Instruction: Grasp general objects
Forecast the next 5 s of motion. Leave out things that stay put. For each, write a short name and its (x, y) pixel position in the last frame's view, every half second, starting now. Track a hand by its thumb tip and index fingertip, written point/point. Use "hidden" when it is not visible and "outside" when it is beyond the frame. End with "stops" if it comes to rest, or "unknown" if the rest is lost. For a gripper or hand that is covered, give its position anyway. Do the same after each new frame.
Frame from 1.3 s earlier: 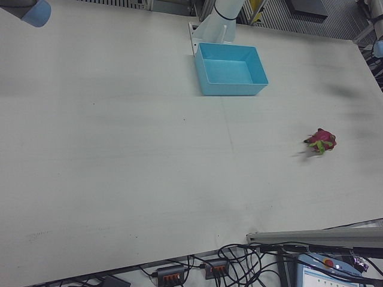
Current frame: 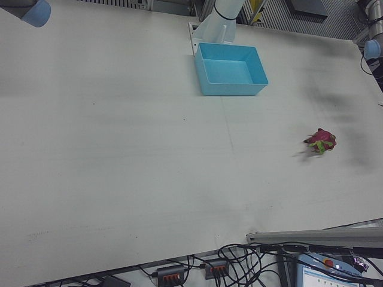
five-fingered robot hand: outside outside (341, 111)/(354, 136) (335, 114)/(345, 140) (327, 118)/(334, 145) (318, 120)/(324, 149) (308, 117)/(314, 148) (308, 117)/(315, 146) (311, 118)/(318, 142) stops

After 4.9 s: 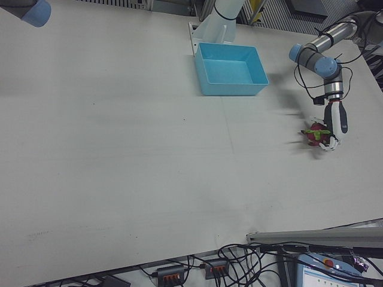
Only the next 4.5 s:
red dragon fruit: (318, 135) (323, 132) (327, 130) (330, 125) (321, 91) (297, 71) (272, 53) (252, 43) (249, 55) (245, 66)
five-fingered robot hand: (312, 119)/(320, 143) (317, 117)/(324, 139) (322, 114)/(329, 135) (325, 109)/(332, 127) (314, 82)/(322, 87) (293, 64)/(297, 67) (271, 47)/(270, 49) (261, 40)/(257, 44) (288, 62)/(283, 75) (315, 85)/(310, 107)

